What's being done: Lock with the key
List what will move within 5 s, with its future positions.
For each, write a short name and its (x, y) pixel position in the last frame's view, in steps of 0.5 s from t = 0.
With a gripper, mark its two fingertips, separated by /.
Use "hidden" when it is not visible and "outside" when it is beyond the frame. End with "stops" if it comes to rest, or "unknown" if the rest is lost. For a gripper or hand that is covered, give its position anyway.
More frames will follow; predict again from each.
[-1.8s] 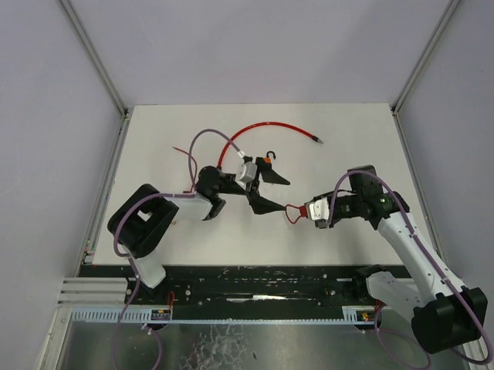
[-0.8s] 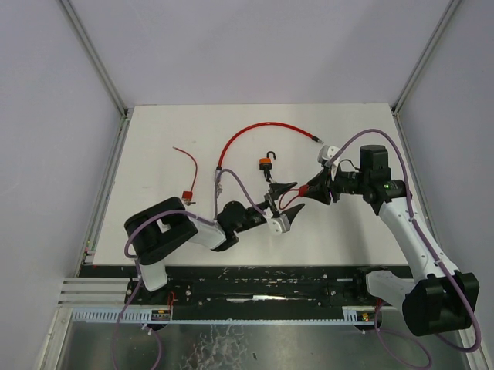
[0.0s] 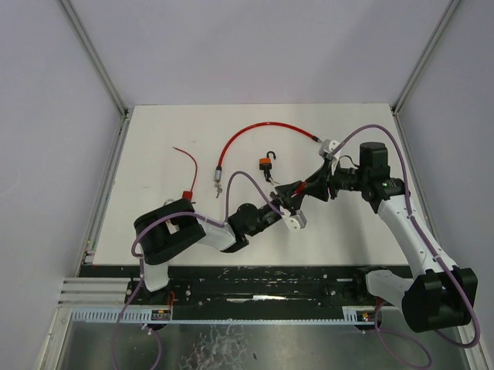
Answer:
red cable padlock: (296, 190) (296, 190) (296, 193) (289, 195) (287, 206) (288, 206) stops
small silver key: hidden hidden (308, 187) (301, 192) (301, 204) (301, 204) (303, 202) (303, 201) stops
robot's left gripper: (303, 184)/(306, 190) (303, 185)/(304, 188) (302, 187)/(304, 190) (298, 190)/(299, 194) (301, 202)/(301, 206) (302, 203)/(301, 207) (302, 197)/(301, 206) (299, 194)/(299, 202) (300, 196)/(299, 202) stops
robot's right gripper: (302, 191)/(305, 182) (301, 190)/(305, 182) (305, 196)/(311, 178) (313, 200)/(318, 175) (308, 213)/(308, 193) (301, 210)/(300, 202) (302, 205)/(302, 201) (305, 204)/(305, 200) (305, 204)/(305, 200) (304, 206)/(304, 195) (300, 205)/(301, 196)

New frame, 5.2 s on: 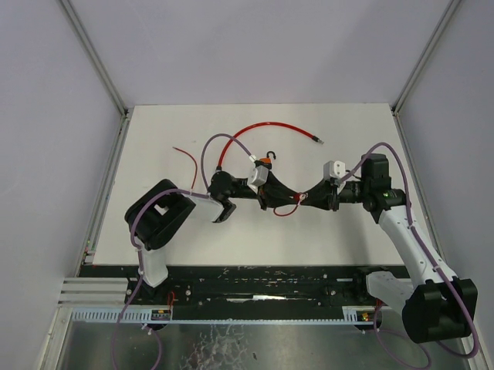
red cable padlock: (291, 203) (301, 197) (306, 197) (309, 197) (312, 194) (317, 181) (311, 190) (306, 197) (303, 200) (302, 204) (301, 206)
small silver key: (303, 197) (315, 187) (321, 190) (326, 190) (330, 185) (334, 171) (325, 180) (319, 188) (317, 191) (315, 195) (314, 196)
robot's left gripper: (301, 197)/(301, 199) (286, 177)/(287, 192) (287, 184)/(289, 196) (288, 187)/(292, 202) (282, 166)/(289, 188) (291, 151)/(296, 172) (296, 183)/(300, 200) (302, 189)/(304, 196) (307, 194)/(308, 200) (309, 197)/(309, 206) (309, 198)/(309, 206)
robot's right gripper: (300, 201)/(301, 198) (312, 193)/(313, 189) (319, 194)/(319, 189) (325, 194)/(327, 190) (325, 193)/(326, 189) (331, 173)/(333, 169) (320, 190)/(320, 186) (316, 197)/(316, 192) (313, 199)/(313, 194) (312, 202)/(312, 197) (311, 204)/(311, 199)

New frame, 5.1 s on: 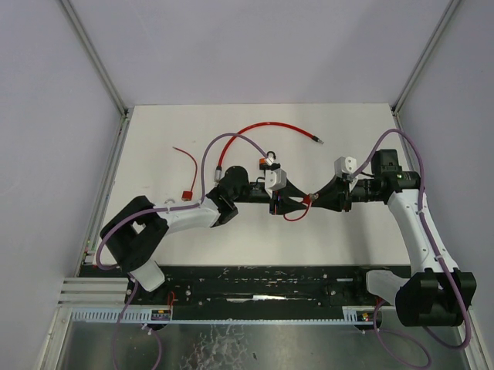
red cable padlock: (301, 206) (299, 207) (299, 207) (296, 202) (294, 198) (292, 194) stops
small silver key: (313, 197) (312, 198) (312, 199) (309, 197) (306, 193) (303, 188) stops
robot's left gripper: (309, 198)/(310, 206) (310, 198)/(310, 205) (310, 203)/(309, 206) (305, 199)/(306, 202) (301, 204)/(301, 206) (296, 192)/(297, 195) (293, 189)/(295, 191) (293, 188)/(294, 190) (293, 186)/(294, 188) (291, 185)/(292, 187) (297, 200)/(298, 202)
robot's right gripper: (311, 204)/(311, 199) (309, 206)/(309, 201) (309, 207)/(309, 202) (313, 217)/(314, 190) (316, 215)/(318, 192) (309, 202)/(311, 193) (298, 195)/(300, 189) (295, 194)/(295, 193) (300, 192)/(301, 191) (310, 190)/(311, 187) (318, 219)/(317, 201)

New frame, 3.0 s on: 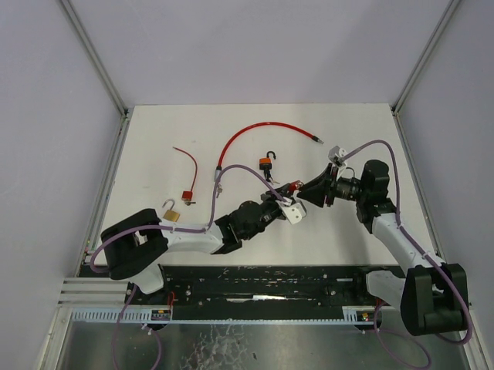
robot's left gripper: (293, 189)/(295, 191) (293, 188)/(294, 190) (293, 186)/(294, 188) (291, 185)/(292, 188) (297, 200)/(298, 203) (302, 215)/(302, 218) (304, 217)/(304, 220) (305, 220)/(305, 223) (304, 221)/(303, 224) (303, 215)/(303, 218) (305, 211)/(305, 213)
robot's right gripper: (297, 195)/(299, 189) (295, 193)/(295, 193) (301, 192)/(301, 191) (310, 190)/(312, 187) (318, 220)/(317, 202) (317, 222)/(315, 211) (315, 224)/(313, 214) (313, 224)/(311, 218) (310, 222)/(310, 221) (309, 214)/(309, 214) (311, 213)/(311, 208)

